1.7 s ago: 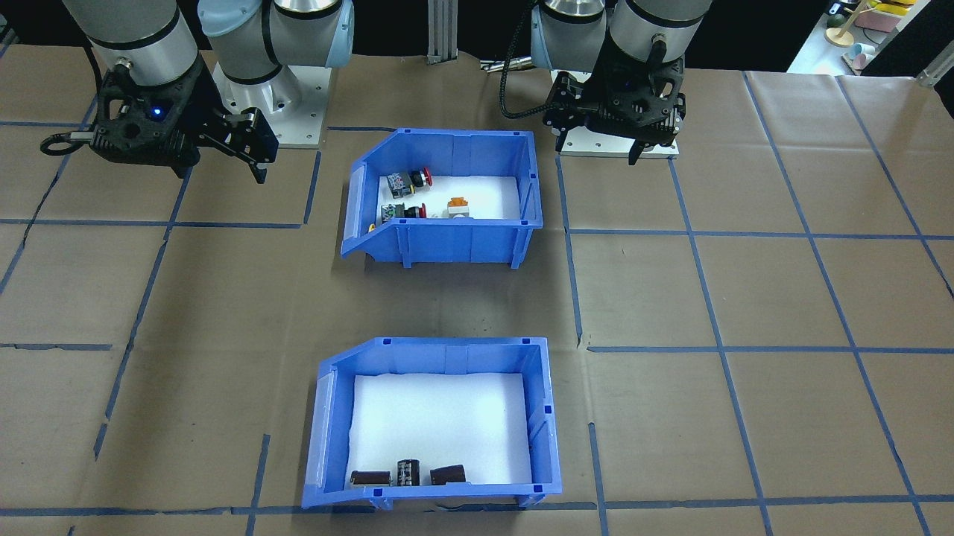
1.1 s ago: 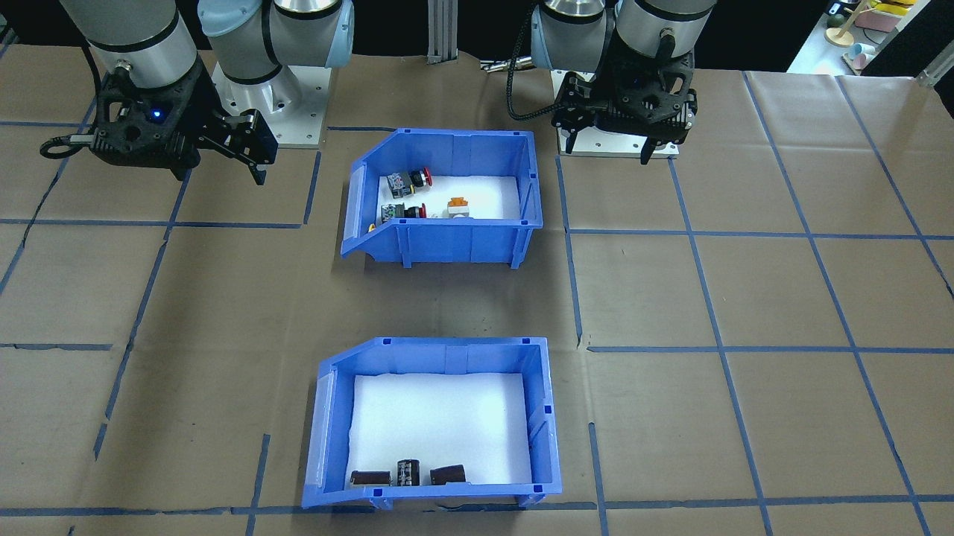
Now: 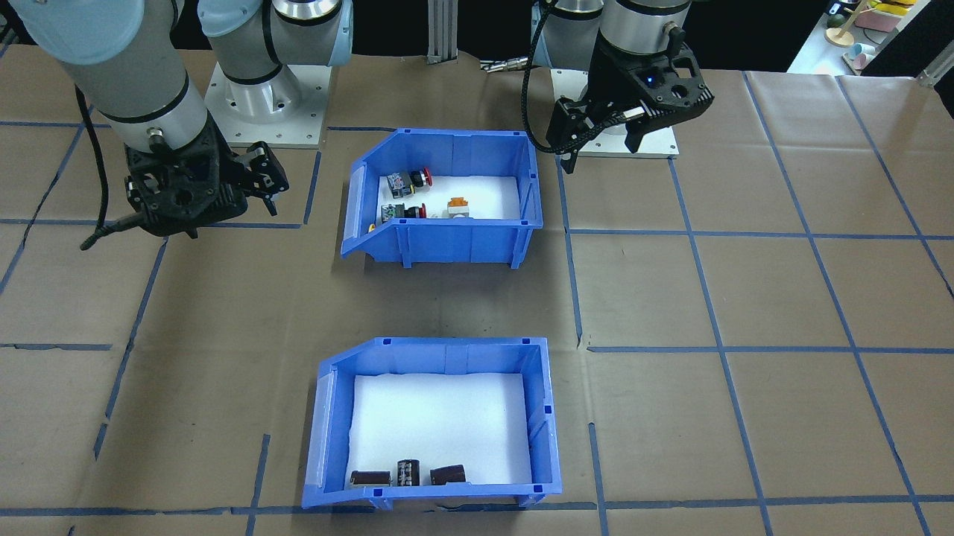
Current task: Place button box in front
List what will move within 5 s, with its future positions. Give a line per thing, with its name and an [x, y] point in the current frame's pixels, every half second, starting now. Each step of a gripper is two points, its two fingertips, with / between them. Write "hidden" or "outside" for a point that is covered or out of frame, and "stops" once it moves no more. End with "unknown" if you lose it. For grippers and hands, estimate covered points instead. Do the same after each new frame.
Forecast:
blue bin with push buttons: [444, 198] [444, 198] [444, 198] [444, 198] [444, 198] [444, 193] [444, 187] [449, 192] [474, 235] [498, 278] [465, 366]
blue bin with black capacitors: [434, 423] [434, 423] [434, 423] [434, 423] [433, 423] [419, 424] [405, 425] [371, 422] [263, 402] [156, 382] [152, 332]
robot's left gripper: [629, 149]/[569, 168] [562, 88]/[537, 128] [500, 85]/[493, 125] [469, 105]/[468, 142] [468, 108]/[467, 144] [465, 121]/[465, 151] [457, 149]/[457, 151] [444, 141]/[444, 141] [470, 146]/[470, 146] [492, 216]/[492, 216] [456, 327]/[456, 327]
robot's right gripper: [271, 211]/[198, 232] [329, 263]/[273, 311] [438, 309]/[413, 370] [481, 327]/[472, 389] [471, 320]/[467, 381] [461, 341]/[460, 356] [462, 352]/[462, 356] [409, 358]/[409, 362] [290, 356]/[289, 360] [189, 311]/[188, 315] [177, 251]/[176, 254]

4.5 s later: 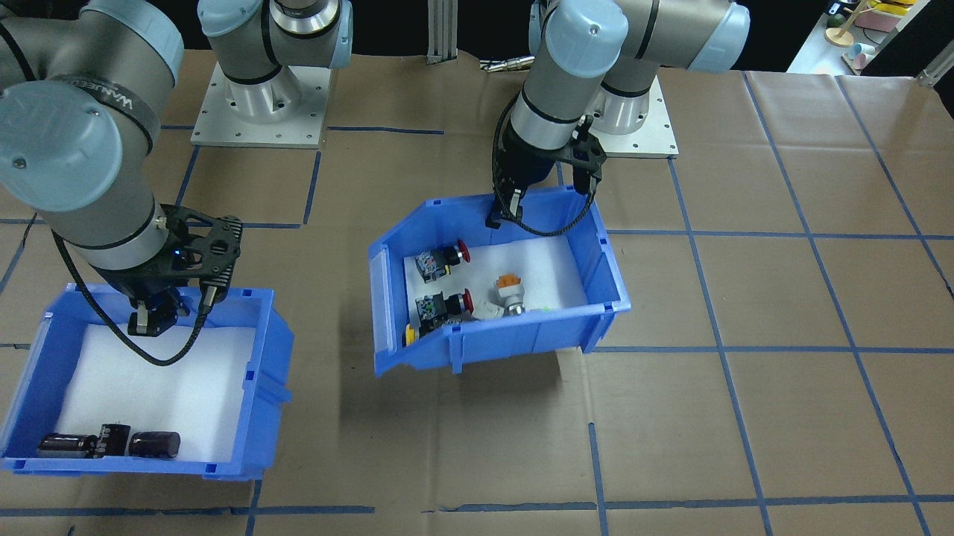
blue bin with push buttons: [499, 280] [463, 370] [438, 434] stops
blue bin with black capacitors: [151, 381] [152, 329] [156, 289] [166, 277] [175, 264] [224, 255] [285, 249] [346, 242] [375, 240] [386, 241] [392, 242]
robot's left gripper: [491, 222]/[491, 222] [454, 331]/[454, 331] [440, 352]/[435, 382] [440, 336]/[425, 378] [511, 272]/[478, 310] [650, 193]/[585, 224] [708, 148]/[628, 152] [709, 148]/[630, 144] [710, 152]/[630, 148] [693, 162]/[615, 156] [689, 162]/[611, 156]
robot's right gripper: [187, 308]/[186, 311] [177, 248]/[176, 251] [175, 228]/[174, 231] [177, 227]/[176, 230] [193, 207]/[192, 210] [239, 187]/[238, 191] [301, 177]/[299, 181] [375, 185]/[374, 188] [406, 185]/[406, 189] [410, 167]/[408, 198] [409, 160]/[407, 199]

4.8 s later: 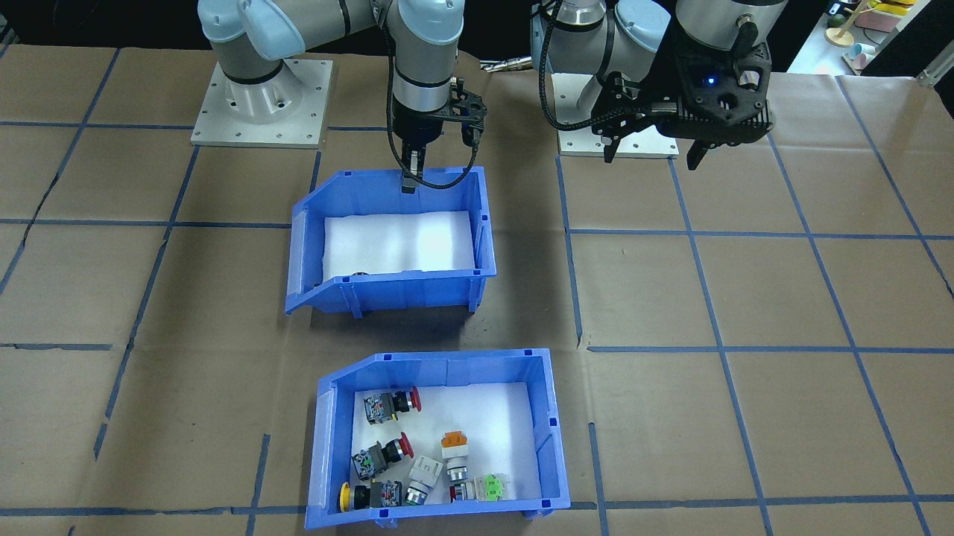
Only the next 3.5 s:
robot's left gripper: [689, 163]/[611, 157] [688, 163]/[611, 157] [689, 162]/[611, 156] [703, 161]/[627, 157] [725, 178]/[651, 177] [727, 183]/[653, 183] [720, 196]/[648, 195] [720, 197]/[647, 197]
robot's right gripper: [410, 160]/[409, 200] [403, 151]/[398, 190] [353, 151]/[325, 192] [295, 174]/[225, 196] [271, 186]/[195, 186] [254, 194]/[181, 187] stops

